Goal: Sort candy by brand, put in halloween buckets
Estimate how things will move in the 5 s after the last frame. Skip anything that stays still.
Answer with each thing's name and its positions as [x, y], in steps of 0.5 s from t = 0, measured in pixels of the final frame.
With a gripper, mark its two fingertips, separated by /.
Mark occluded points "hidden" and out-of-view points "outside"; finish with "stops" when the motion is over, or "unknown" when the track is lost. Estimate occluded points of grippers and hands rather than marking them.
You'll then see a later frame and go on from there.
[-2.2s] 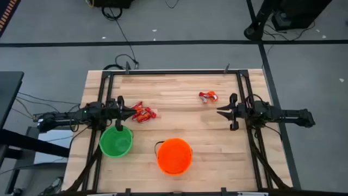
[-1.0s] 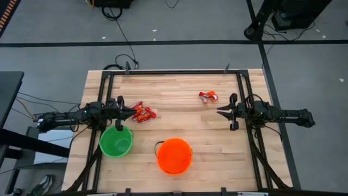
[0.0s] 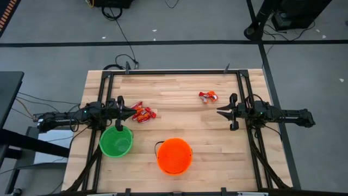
robot's left gripper: [137, 111]/[137, 113] [137, 111]/[137, 113] [137, 110]/[137, 112] [132, 101]/[132, 102] [133, 82]/[134, 83] [138, 74]/[139, 76] [144, 61]/[149, 67] [162, 53]/[166, 59] [171, 68]/[174, 73] [185, 99]/[185, 106] [185, 107]/[185, 115]
robot's right gripper: [217, 112]/[217, 108] [217, 112]/[217, 108] [217, 112]/[217, 108] [217, 112]/[217, 108] [217, 111]/[217, 108] [219, 109]/[219, 106] [222, 106]/[222, 103] [227, 99]/[227, 96] [214, 98]/[215, 95] [206, 93]/[207, 91] [205, 91]/[206, 89]

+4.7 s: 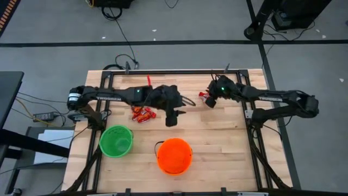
red wrapped candy bar: [204, 95] [204, 95] [204, 95] [204, 95] [204, 94] [205, 94] [206, 94] [206, 91] [198, 95] [188, 102] [160, 115]
robot's left gripper: [185, 104]/[185, 111] [185, 107]/[185, 114] [184, 107]/[185, 114] [184, 107]/[184, 114] [184, 107]/[184, 114] [184, 107]/[184, 114] [184, 107]/[184, 114] [184, 107]/[184, 114] [169, 84]/[172, 91] [145, 78]/[149, 84] [132, 74]/[137, 80]
robot's right gripper: [205, 90]/[207, 88] [205, 92]/[206, 90] [202, 96]/[204, 92] [201, 93]/[202, 93] [202, 95]/[203, 93] [204, 94]/[207, 88] [206, 97]/[208, 93] [205, 93]/[206, 92] [195, 99]/[195, 97] [183, 106]/[183, 104] [156, 121]/[156, 119]

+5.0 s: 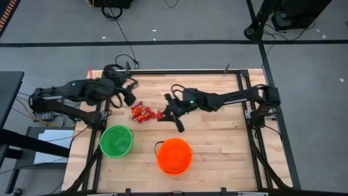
red wrapped candy bar: [160, 115] [137, 127] [127, 127] [120, 129] [119, 134] [120, 136] [120, 142] stops
robot's left gripper: [132, 74]/[137, 80] [127, 73]/[131, 79] [127, 73]/[132, 80] [127, 73]/[132, 79] [128, 73]/[132, 79] [128, 73]/[132, 79] [128, 73]/[132, 79] [129, 76]/[133, 83] [134, 79]/[138, 86] [135, 78]/[139, 85] [146, 82]/[151, 87]
robot's right gripper: [156, 121]/[156, 119] [136, 134]/[135, 132] [121, 138]/[120, 137] [117, 134]/[117, 132] [115, 137]/[114, 135] [116, 141]/[114, 135] [117, 142]/[114, 133] [138, 120]/[136, 112] [173, 97]/[174, 89] [207, 94]/[211, 86] [213, 88]/[217, 80]

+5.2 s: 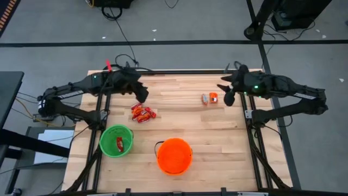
orange wrapped candy: [138, 111] [138, 111] [138, 111] [138, 111] [138, 111] [138, 110] [138, 109] [153, 108] [168, 125] [172, 147] [175, 152]
robot's left gripper: [142, 84]/[147, 88] [134, 94]/[139, 98] [133, 104]/[138, 108] [135, 105]/[139, 109] [133, 110]/[138, 114] [136, 109]/[138, 111] [135, 110]/[135, 110] [152, 105]/[152, 105] [160, 128]/[160, 128] [167, 156]/[167, 156] [169, 151]/[170, 154]
robot's right gripper: [217, 86]/[221, 79] [225, 89]/[227, 83] [233, 89]/[234, 82] [239, 87]/[239, 81] [240, 86]/[239, 79] stops

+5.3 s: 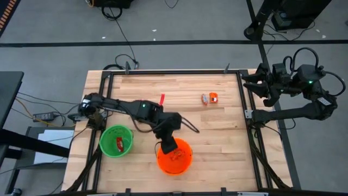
robot's left gripper: [170, 141]/[172, 145] [155, 100]/[157, 104] [155, 90]/[158, 94] [185, 74]/[188, 77] [193, 74]/[195, 76] [200, 87]/[201, 90] [204, 96]/[205, 100] [189, 65]/[190, 70] [170, 52]/[173, 55] [166, 48]/[169, 51] [149, 51]/[152, 54]
robot's right gripper: [242, 85]/[241, 78] [242, 85]/[240, 79] [241, 81]/[241, 75] [245, 71]/[246, 65] [247, 70]/[247, 63] [247, 70]/[247, 63] [247, 70]/[247, 63] [247, 70]/[247, 63] [241, 62]/[242, 56] [206, 71]/[210, 65] [190, 78]/[194, 72]

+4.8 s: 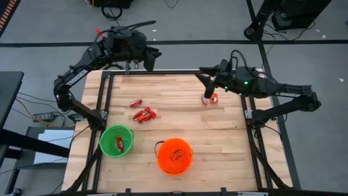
robot's left gripper: [158, 50]/[161, 53] [140, 60]/[143, 62] [156, 74]/[158, 77] [163, 73]/[164, 76] stops
robot's right gripper: [195, 74]/[199, 69] [180, 81]/[184, 76] [192, 82]/[197, 80] [202, 92]/[207, 89] [208, 103]/[214, 100] [210, 100]/[216, 97] [210, 96]/[215, 93] [210, 98]/[218, 94] [211, 101]/[221, 98] [209, 101]/[218, 98] [212, 99]/[215, 99]

